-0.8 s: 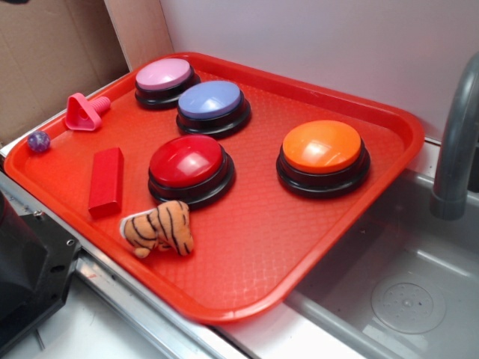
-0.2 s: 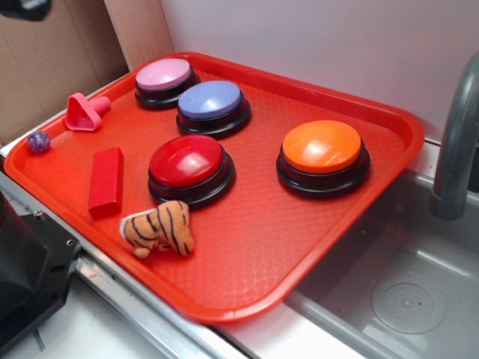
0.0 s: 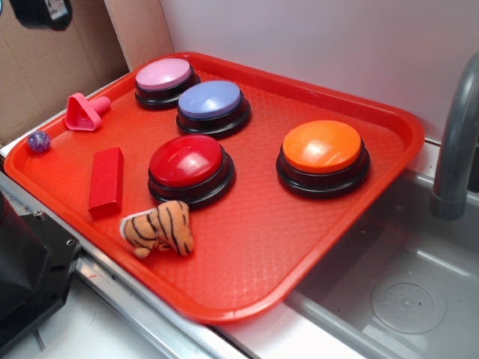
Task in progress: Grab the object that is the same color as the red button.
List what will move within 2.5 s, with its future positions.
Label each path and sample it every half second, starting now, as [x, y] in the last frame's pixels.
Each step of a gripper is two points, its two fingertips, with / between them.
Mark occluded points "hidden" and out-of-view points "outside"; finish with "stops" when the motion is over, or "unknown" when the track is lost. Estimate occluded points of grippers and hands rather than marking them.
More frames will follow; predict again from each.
robot's right gripper: outside/[48, 29] [21, 79]/[85, 75] [55, 135]/[113, 125] [81, 178]/[134, 162] [100, 175]/[141, 162] [95, 167]/[134, 161]

